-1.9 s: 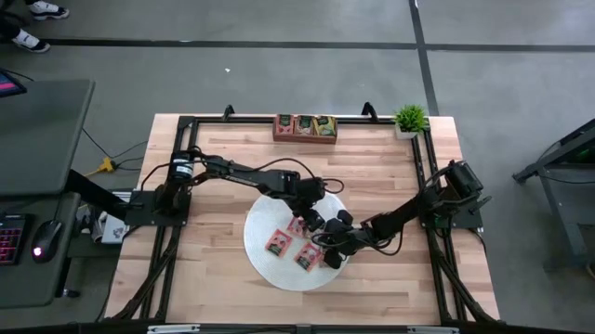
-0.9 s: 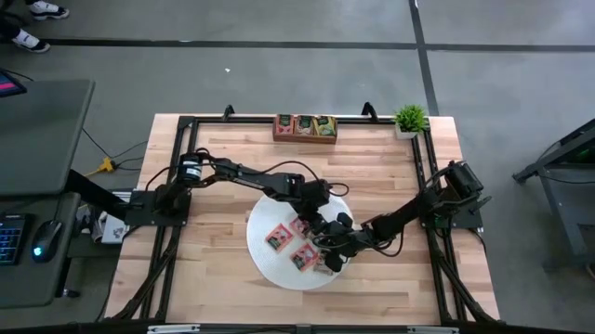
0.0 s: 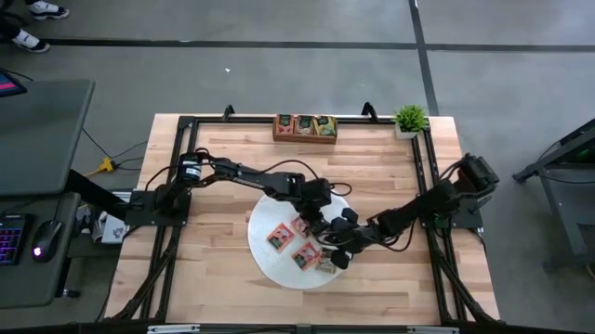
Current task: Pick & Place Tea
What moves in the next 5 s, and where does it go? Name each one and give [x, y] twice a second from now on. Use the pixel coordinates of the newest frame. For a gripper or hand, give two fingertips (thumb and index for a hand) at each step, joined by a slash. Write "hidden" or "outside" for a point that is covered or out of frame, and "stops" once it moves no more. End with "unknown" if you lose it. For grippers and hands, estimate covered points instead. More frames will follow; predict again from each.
grey-beige tea bag: hidden [322, 198] [307, 146] [306, 125] [306, 125] [305, 128] [305, 130] [315, 134] [310, 161] stops
robot's left gripper: [323, 226]/[323, 226] [320, 195]/[320, 195] [305, 140]/[305, 140] [308, 120]/[308, 120] [304, 114]/[304, 114] [303, 123]/[303, 123] [304, 123]/[304, 124] [307, 117]/[309, 120] [308, 122]/[310, 125] [310, 131]/[310, 132] [303, 153]/[303, 153]
robot's right gripper: [324, 240]/[324, 240] [337, 221]/[337, 221] [343, 204]/[343, 204] [340, 192]/[340, 192] [341, 189]/[341, 189] [341, 188]/[341, 188] [341, 189]/[341, 189] [341, 189]/[341, 189] [340, 189]/[340, 189] [323, 190]/[323, 190] [323, 180]/[323, 180]

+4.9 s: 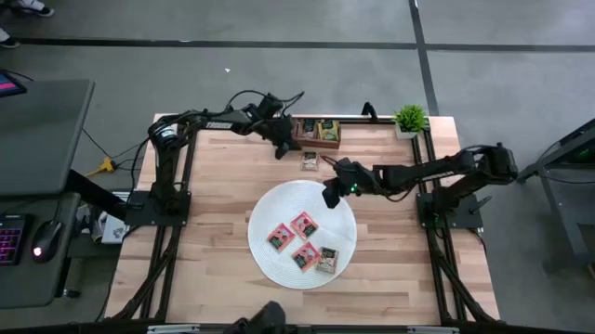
grey-beige tea bag: [310, 161] [310, 161] [310, 161] [310, 161] [310, 163] [312, 170] hidden hidden hidden hidden [315, 184]
grey-beige tea bag: [326, 261] [326, 261] [326, 261] [326, 261] [326, 262] [325, 267] [324, 273] [324, 275] stops
round white placemat: [302, 235] [302, 235] [302, 235] [302, 235] [302, 235] [302, 239] [301, 244] [300, 246] stops
pink tea bag: [281, 238] [281, 238] [281, 238] [281, 238] [281, 238] [280, 241] [279, 245] [278, 247] stops
pink tea bag: [304, 225] [304, 225] [304, 225] [304, 225] [304, 226] [304, 230] [303, 235] [303, 237] stops
pink tea bag: [306, 256] [306, 256] [306, 256] [306, 256] [306, 257] [304, 262] [302, 266] [301, 268] stops
robot's left gripper: [303, 148]/[303, 148] [298, 169]/[298, 169] [283, 166]/[283, 166] [285, 165]/[285, 165] [293, 166]/[293, 166] [303, 175]/[303, 175] [307, 178]/[308, 183] [309, 178]/[311, 184] [309, 182]/[313, 188] [312, 182]/[313, 183] [312, 182]/[312, 182]
robot's right gripper: [323, 183]/[323, 183] [314, 178]/[314, 178] [309, 167]/[309, 167] [311, 165]/[311, 165] [319, 176]/[319, 176] [326, 187]/[326, 187] [326, 192]/[326, 192] [325, 193]/[325, 193] [324, 194]/[324, 194] [323, 195]/[323, 195] [327, 192]/[327, 192]

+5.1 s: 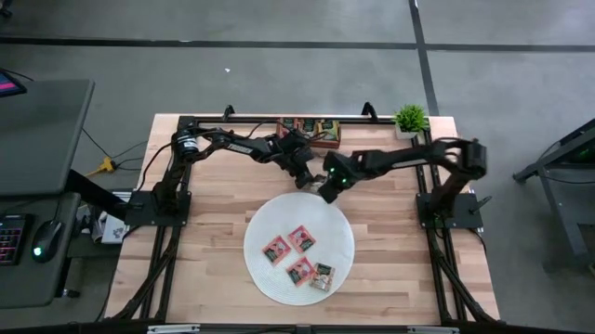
grey-beige tea bag: [315, 184] [315, 184] [318, 176] [320, 176] [322, 171] [310, 129] [305, 118] [309, 119] stops
robot's left gripper: [312, 182]/[312, 182] [313, 177]/[313, 178] [315, 173]/[315, 173] [316, 173]/[316, 173] [318, 167]/[318, 167] [307, 132]/[307, 132] [301, 115]/[301, 115] [307, 116]/[307, 116] stops
robot's right gripper: [330, 188]/[330, 188] [350, 174]/[350, 174] [357, 172]/[357, 172] [359, 171]/[359, 171] [361, 171]/[361, 171] [364, 172]/[364, 172] [358, 169]/[358, 169] stops

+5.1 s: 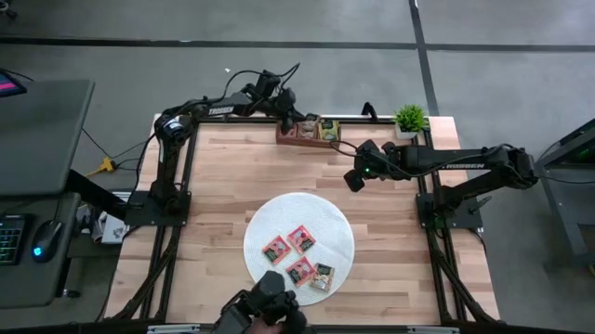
human hand: [282, 326]/[258, 318] [282, 328]/[261, 323] [283, 327]/[261, 322] [284, 327]/[261, 321] [286, 322]/[259, 317] [295, 325]/[269, 319] outside outside outside outside outside
robot's left gripper: [306, 119]/[306, 119] [308, 120]/[308, 120] [308, 119]/[308, 120] [307, 117]/[307, 120] [305, 111]/[307, 116] [316, 101]/[316, 105] [314, 109]/[314, 109] [316, 111]/[316, 111] [312, 113]/[312, 113] [316, 114]/[316, 114] [311, 116]/[311, 116]

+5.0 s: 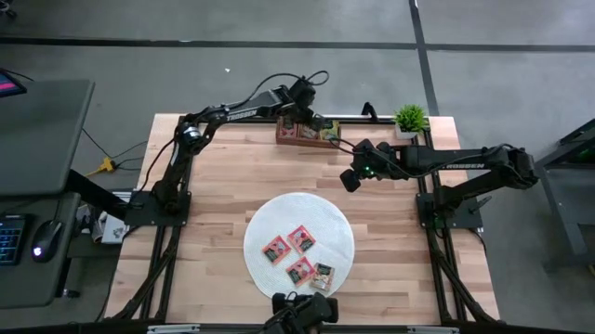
robot's left gripper: [311, 116]/[311, 116] [305, 119]/[305, 119] [303, 115]/[303, 115] [300, 100]/[300, 100] [306, 140]/[306, 140] [304, 219]/[304, 219] [301, 266]/[301, 266] [314, 280]/[314, 280] [328, 287]/[328, 287] [322, 287]/[322, 287] [321, 282]/[321, 282]
robot's right gripper: [351, 165]/[351, 165] [351, 165]/[351, 165] [351, 166]/[351, 166] [362, 166]/[362, 166] [383, 164]/[383, 164] [375, 176]/[375, 176] [356, 197]/[356, 197] [349, 226]/[349, 226] [350, 256]/[350, 256] [347, 264]/[347, 264] [346, 264]/[346, 264]

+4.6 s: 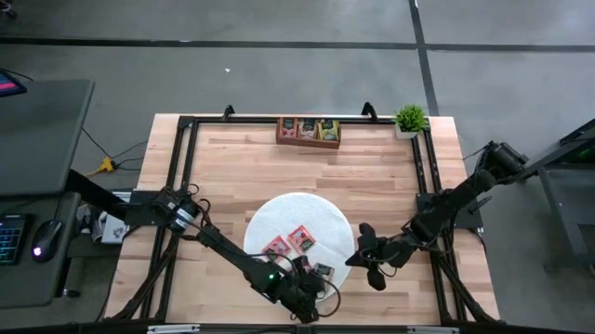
robot's left gripper: [324, 288]/[324, 288] [321, 283]/[321, 283] [319, 282]/[319, 282] [318, 286]/[318, 286] [318, 282]/[318, 282] [318, 282]/[318, 282] [318, 282]/[318, 282] [318, 282]/[318, 282] [319, 282]/[319, 282] [314, 274]/[314, 274] [294, 235]/[294, 235]
robot's right gripper: [346, 264]/[346, 264] [346, 264]/[346, 264] [347, 261]/[347, 261] [350, 260]/[350, 260] [346, 274]/[348, 268] [335, 279]/[338, 272] [333, 282]/[336, 275] [335, 279]/[336, 277] [337, 278]/[337, 278] [337, 277]/[337, 277] [337, 274]/[337, 274]

